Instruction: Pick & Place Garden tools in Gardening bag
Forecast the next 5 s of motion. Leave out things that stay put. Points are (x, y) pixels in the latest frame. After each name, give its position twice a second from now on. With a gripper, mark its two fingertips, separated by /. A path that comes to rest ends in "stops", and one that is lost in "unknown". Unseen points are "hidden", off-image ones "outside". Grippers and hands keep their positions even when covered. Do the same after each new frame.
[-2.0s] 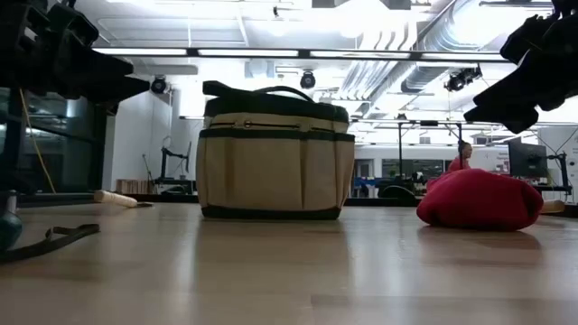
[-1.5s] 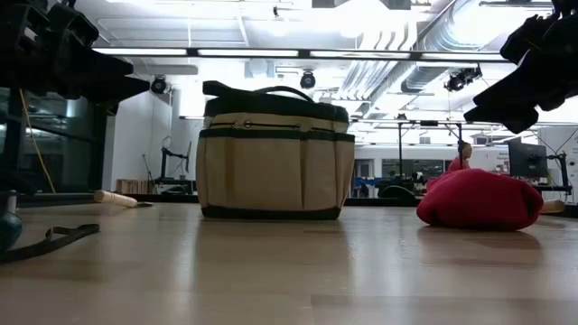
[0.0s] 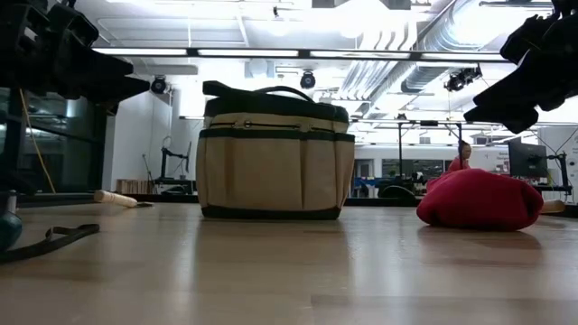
robot's right gripper: (475, 104)/(466, 118) (475, 105)/(466, 117) (476, 107)/(462, 109) (478, 87)/(461, 93) (461, 42)/(455, 71) (453, 29)/(448, 60) (419, 27)/(422, 57) (401, 60)/(416, 86) (439, 141)/(465, 155) (462, 176)/(492, 183) (459, 196)/(489, 201)

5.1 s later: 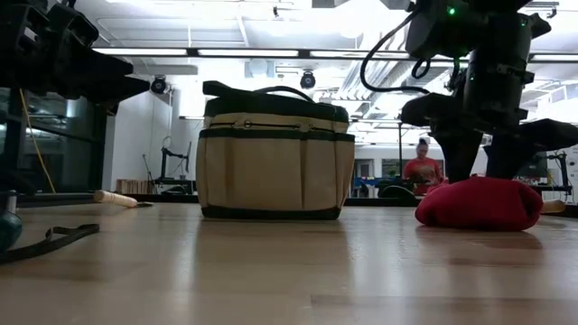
red cloth bundle: (480, 204) (478, 202) (471, 172) (390, 83) (311, 43) (279, 65) (276, 81) (276, 91) (274, 101) (274, 108) (274, 114)
robot's right gripper: (460, 198)/(489, 203) (466, 199)/(468, 199) (455, 158)/(457, 158) (384, 62)/(385, 63) (305, 7)/(306, 8) (286, 56)/(287, 56) (282, 72)/(283, 72) (282, 83)/(284, 82) (286, 97)/(286, 95) (291, 102)/(291, 100) (291, 107)/(291, 96)

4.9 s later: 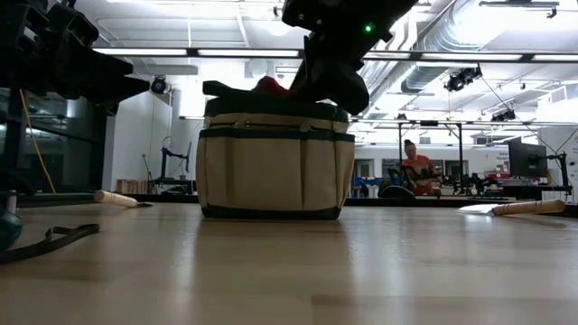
robot's right gripper: (291, 106)/(291, 96) (298, 97)/(303, 82) (314, 71)/(324, 55) (312, 58)/(324, 54) (388, 67)/(397, 80) (557, 82)/(569, 92) outside outside outside outside outside

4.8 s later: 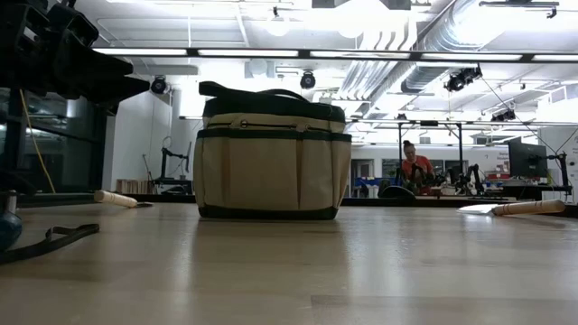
dark garden tool with wrist strap: hidden hidden hidden hidden hidden (571, 211) (562, 132) (496, 54) (375, 13) (324, 6) (294, 5)
robot's left gripper: (146, 88)/(131, 73) (146, 88)/(131, 73) (146, 88)/(131, 73) (146, 88)/(131, 73) (146, 88)/(131, 73) (146, 88)/(131, 73) (146, 88)/(131, 73) (146, 88)/(131, 73) (151, 68)/(137, 50) (169, 45)/(152, 22) (238, 12)/outside
robot's right gripper: outside outside outside outside outside outside outside (572, 75)/(571, 79) (367, 12)/(368, 16) (290, 7)/(291, 11) outside

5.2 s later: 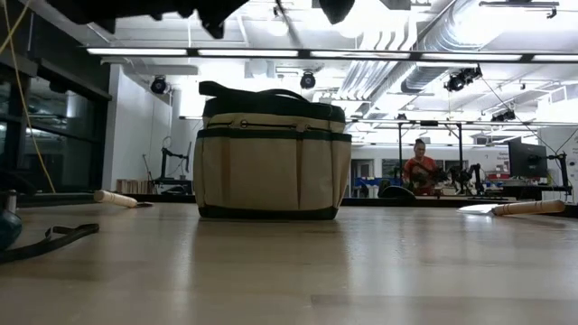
dark garden tool with wrist strap: (282, 5) (275, 5) (265, 5) (253, 6) (247, 8) (252, 9) (256, 11) stops
robot's left gripper: outside outside outside outside outside outside (262, 0)/outside (262, 1)/outside (264, 4)/(263, 3) (264, 9)/(263, 9) outside

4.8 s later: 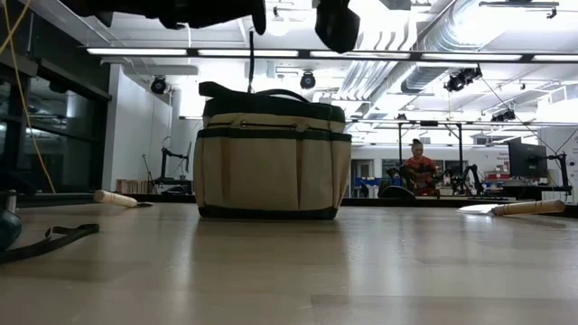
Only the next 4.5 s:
dark garden tool with wrist strap: (257, 16) (253, 13) (249, 10) (247, 9) stops
robot's left gripper: (260, 5)/(259, 6) outside outside outside outside outside outside outside stops
robot's right gripper: outside outside outside outside/(271, 24) outside/(268, 26) outside/(267, 32) outside/(254, 37) outside/(253, 32) outside/(252, 26) outside/(250, 20)

